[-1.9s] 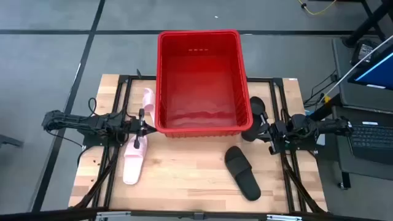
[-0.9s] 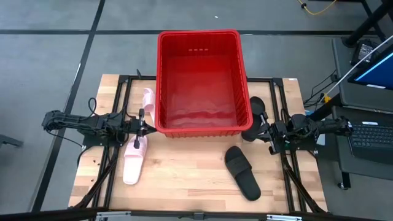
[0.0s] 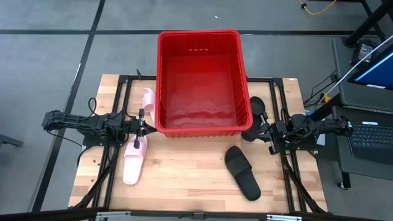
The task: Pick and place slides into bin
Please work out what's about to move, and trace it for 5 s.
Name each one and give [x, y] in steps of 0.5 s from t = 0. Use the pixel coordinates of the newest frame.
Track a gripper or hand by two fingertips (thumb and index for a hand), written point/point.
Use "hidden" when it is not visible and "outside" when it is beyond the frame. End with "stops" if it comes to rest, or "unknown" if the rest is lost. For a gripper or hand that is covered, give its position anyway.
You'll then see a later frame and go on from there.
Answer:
robot's left gripper: [158, 131]/[158, 131] [158, 131]/[158, 131] [158, 131]/[158, 131] [158, 131]/[158, 131] [158, 131]/[158, 131] [156, 129]/[156, 129] [151, 122]/[151, 122] [156, 111]/[156, 111] [170, 122]/[170, 122] [178, 131]/[178, 131] [178, 130]/[178, 130]
robot's right gripper: [251, 137]/[251, 136] [251, 137]/[251, 136] [248, 124]/[248, 123] [248, 124]/[248, 123] [248, 124]/[248, 124] [252, 126]/[251, 126] [257, 125]/[257, 125] [257, 120]/[257, 120] [259, 129]/[259, 129] [263, 141]/[263, 141] [263, 137]/[263, 137]

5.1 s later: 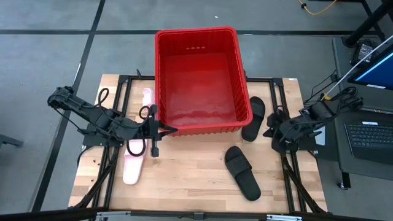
robot's right gripper: [264, 136]/[264, 136] [262, 132]/[263, 130] [260, 130]/[264, 124] [260, 124]/[266, 117] [255, 123]/[261, 117] [255, 121]/[261, 115] [254, 118]/[260, 113] [254, 126]/[260, 121] [255, 140]/[258, 135] [251, 142]/[254, 137] [248, 144]/[250, 139]

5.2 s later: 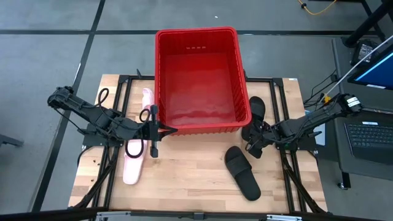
black slide sandal: [254, 118] [254, 118] [254, 118] [255, 118] [257, 121] [259, 127] [262, 131] [268, 125] [269, 112] [266, 98] [254, 89]
robot's right gripper: [249, 144]/[251, 139] [248, 143]/[250, 138] [249, 143]/[251, 138] [250, 141]/[251, 137] [248, 141]/[249, 140] [245, 147]/[246, 147] [256, 147]/[256, 146] [262, 134]/[263, 134] [262, 123]/[262, 123] [258, 114]/[259, 113] [251, 112]/[251, 112]

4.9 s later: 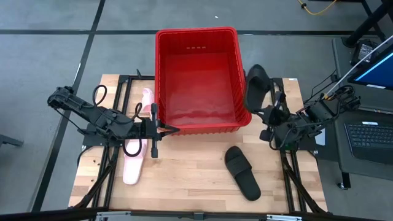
black slide sandal: [257, 90] [244, 87] [227, 80] [214, 69] [208, 54] [205, 58] [211, 66] [216, 68] stops
human hand: outside outside outside outside outside [259, 220]/[261, 217] [247, 220]/[247, 214] [244, 213]/[244, 206] [241, 210]/[240, 203] [239, 207]/[239, 201] [239, 206]/[239, 199]
robot's left gripper: [180, 130]/[180, 130] [180, 128]/[180, 128] [180, 128]/[180, 128] [180, 129]/[180, 129] [179, 124]/[179, 124] [177, 115]/[177, 115] [177, 110]/[177, 110] stops
robot's right gripper: [253, 112]/[253, 111] [245, 113]/[245, 113] [230, 106]/[230, 106] [214, 95]/[214, 95] [212, 79]/[212, 78] [214, 77]/[214, 76] [220, 82]/[220, 82] [219, 80]/[219, 80] stops

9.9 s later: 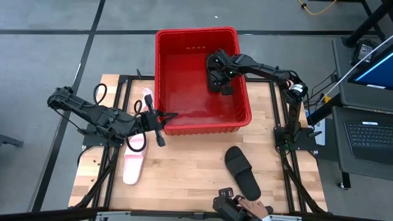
robot's left gripper: [178, 114]/[178, 114] [178, 114]/[178, 114] [172, 123]/[173, 123] [168, 133]/[168, 133] [168, 135]/[168, 135] [168, 135]/[168, 135] [168, 143]/[168, 143] stops
robot's right gripper: [218, 84]/[218, 82] [214, 78]/[214, 78] [213, 79]/[213, 79] [214, 119]/[214, 119] [218, 153]/[218, 153] [227, 182]/[227, 182] [243, 183]/[243, 183] [255, 183]/[255, 183] [251, 176]/[250, 174] [247, 175]/[247, 170] [247, 169]/[247, 164]

